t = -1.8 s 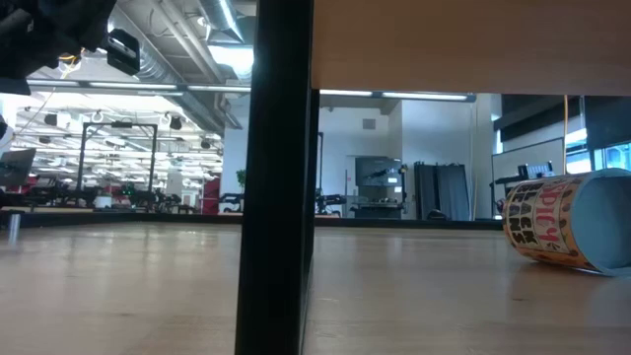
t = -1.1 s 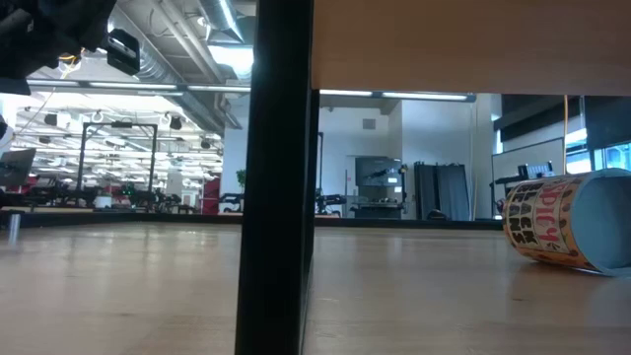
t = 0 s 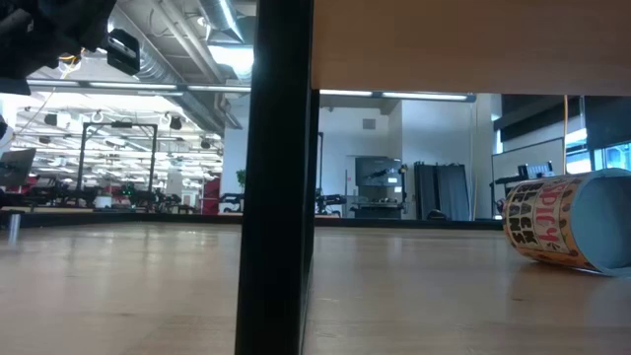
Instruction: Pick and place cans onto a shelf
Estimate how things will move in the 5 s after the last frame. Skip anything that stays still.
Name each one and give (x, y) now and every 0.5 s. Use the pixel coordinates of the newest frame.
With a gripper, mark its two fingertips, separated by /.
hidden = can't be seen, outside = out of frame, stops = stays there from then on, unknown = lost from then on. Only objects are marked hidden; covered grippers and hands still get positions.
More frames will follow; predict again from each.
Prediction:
robot's right gripper: outside outside outside outside outside outside outside outside outside/(627, 45) outside/(629, 42) outside/(622, 36)

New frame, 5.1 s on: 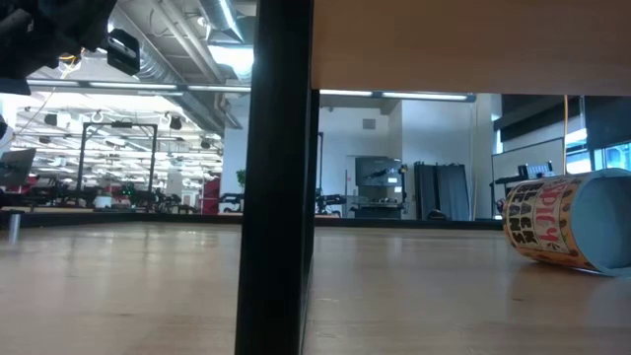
robot's right gripper: outside/(623, 35) outside/(624, 32) outside/(616, 30) outside/(627, 21) outside outside outside outside outside outside outside

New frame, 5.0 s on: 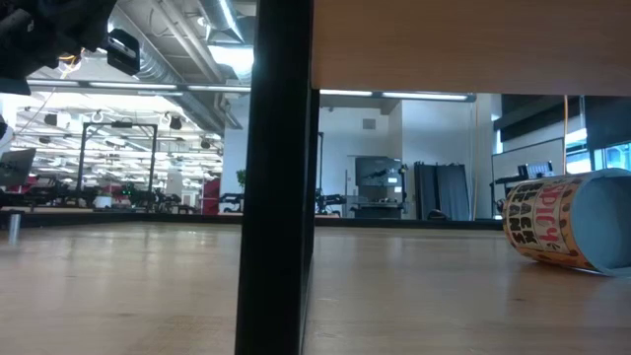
robot's left gripper: outside outside outside outside outside outside outside outside (150, 1)/(150, 1) (200, 8)/(200, 8) (285, 20)/(285, 20)

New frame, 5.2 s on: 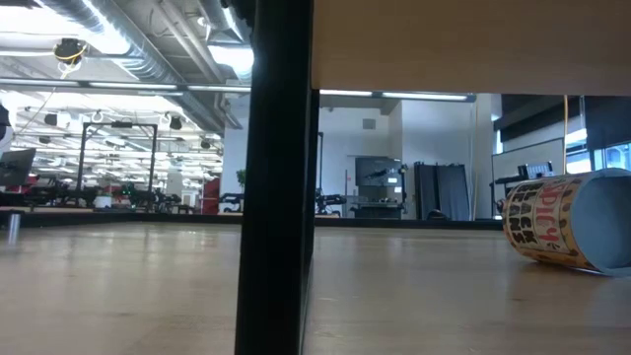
robot's left gripper: (292, 25)/(292, 25) (290, 17)/(290, 17) (287, 14)/(287, 14) (287, 14)/(287, 14) (286, 13)/(286, 13) (284, 1)/(284, 1) (307, 47)/(307, 47) (347, 114)/(347, 114) (357, 112)/(357, 112) stops
robot's right gripper: outside outside outside (432, 10)/(432, 10) (433, 9)/(433, 10) outside outside outside outside outside outside

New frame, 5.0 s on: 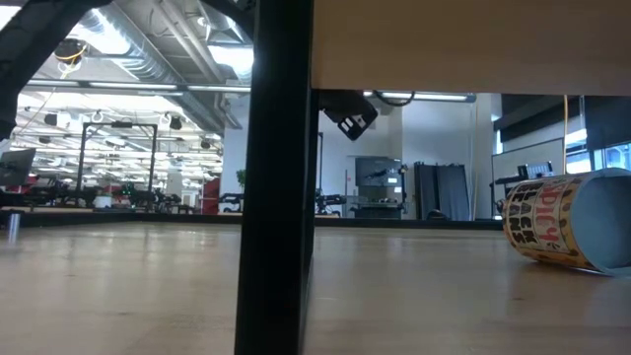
wooden shelf with black metal frame: (434, 69) (434, 69) (434, 69) (434, 69) (437, 70) (439, 70) (442, 72) stops
robot's left gripper: (360, 110)/(360, 110) (368, 49)/(368, 49) outside outside outside stops

